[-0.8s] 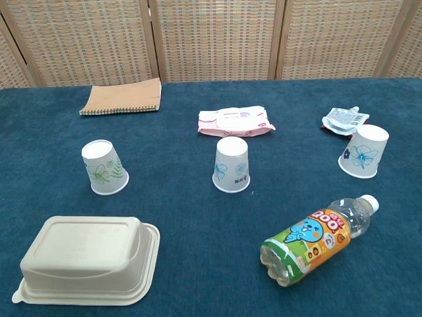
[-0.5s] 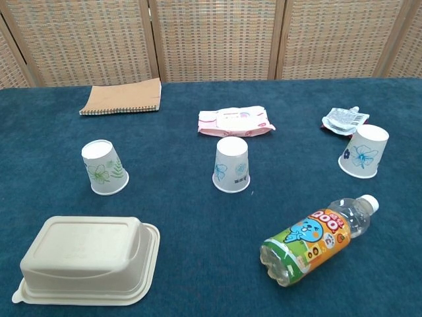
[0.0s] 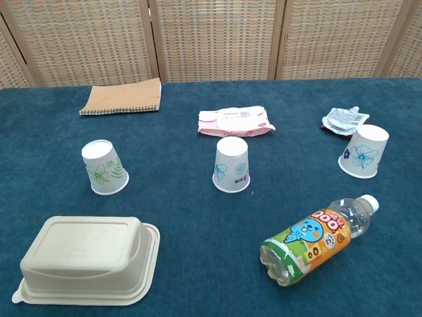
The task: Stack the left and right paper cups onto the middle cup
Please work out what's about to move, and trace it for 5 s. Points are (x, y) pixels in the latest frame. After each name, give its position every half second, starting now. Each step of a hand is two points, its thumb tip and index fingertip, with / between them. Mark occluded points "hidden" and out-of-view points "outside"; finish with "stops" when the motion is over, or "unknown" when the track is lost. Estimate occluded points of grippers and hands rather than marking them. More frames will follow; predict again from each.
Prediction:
paper cup with green flower: (105, 168) (105, 168) (105, 168) (105, 168) (105, 168) (107, 163) (115, 149) (165, 120) (214, 119) (230, 144) (231, 160)
left robot hand: outside outside outside outside (72, 163)/(97, 127) (88, 163)/(107, 131) (106, 153)/(120, 125) (156, 124)/(169, 94) (204, 122)/(218, 90) (216, 136)/(237, 90) (170, 134)/(193, 74)

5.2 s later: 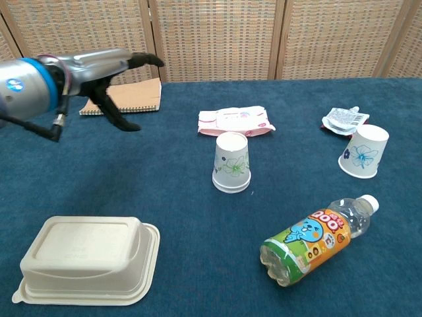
paper cup with blue flower: (363, 152) (363, 152) (363, 152) (363, 152) (363, 152) (362, 150) (344, 131) (301, 111) (262, 118) (242, 137) (231, 156)
right robot hand: outside outside (410, 141)/(379, 94) (394, 143)/(367, 103) (388, 148)/(366, 115) (381, 155)/(365, 124) (359, 137)/(346, 103) (318, 118)/(303, 78) (279, 125)/(263, 87) (265, 135)/(245, 92) (306, 146)/(277, 85)

